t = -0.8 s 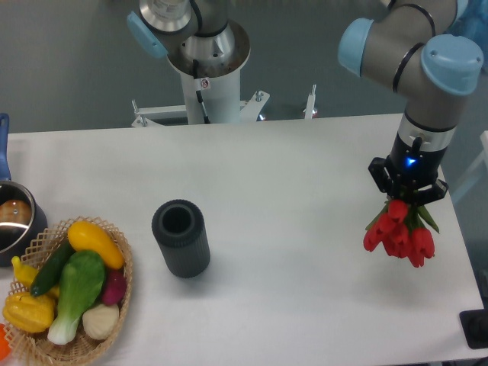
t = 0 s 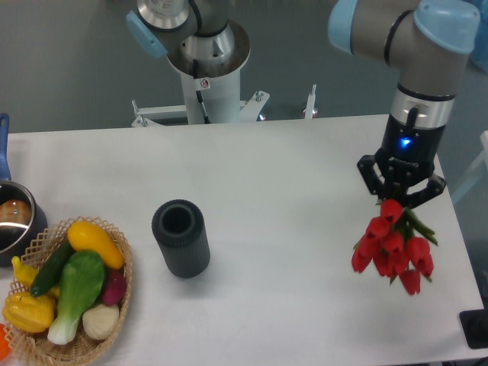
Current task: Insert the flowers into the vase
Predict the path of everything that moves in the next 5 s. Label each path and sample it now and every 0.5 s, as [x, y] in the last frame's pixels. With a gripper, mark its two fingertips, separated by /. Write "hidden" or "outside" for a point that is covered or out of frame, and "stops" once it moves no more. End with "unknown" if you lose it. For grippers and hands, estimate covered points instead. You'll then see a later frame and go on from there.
red tulip bouquet: [393, 245] [339, 256] [284, 239] [244, 225] [207, 221] [171, 220] [142, 229] [123, 241] [117, 246] [119, 245] [141, 234]
gripper: [388, 216]/[388, 216] [331, 224]/[331, 224] [277, 208]/[277, 208] [245, 197]/[245, 197] [213, 177]/[213, 177] [175, 189]/[175, 189] [151, 197]/[151, 197] [128, 212]/[128, 212] [130, 218]/[130, 218] [130, 217]/[130, 217] [144, 220]/[143, 218]

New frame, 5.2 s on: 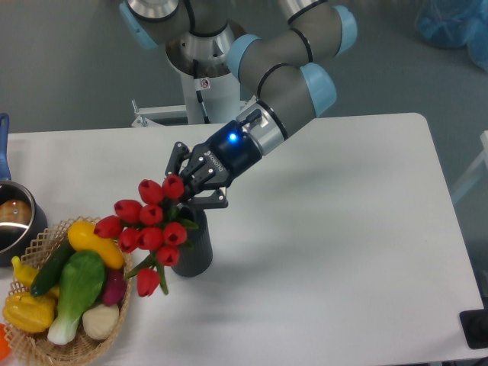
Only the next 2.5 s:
red tulip bouquet: [151, 230] [177, 231] [182, 222] [174, 213] stops
gripper: [154, 213]/[151, 209] [203, 217]/[171, 180] [231, 205]/[195, 173] [271, 192]/[231, 167] [362, 172]/[314, 157] [408, 187]/[366, 171]

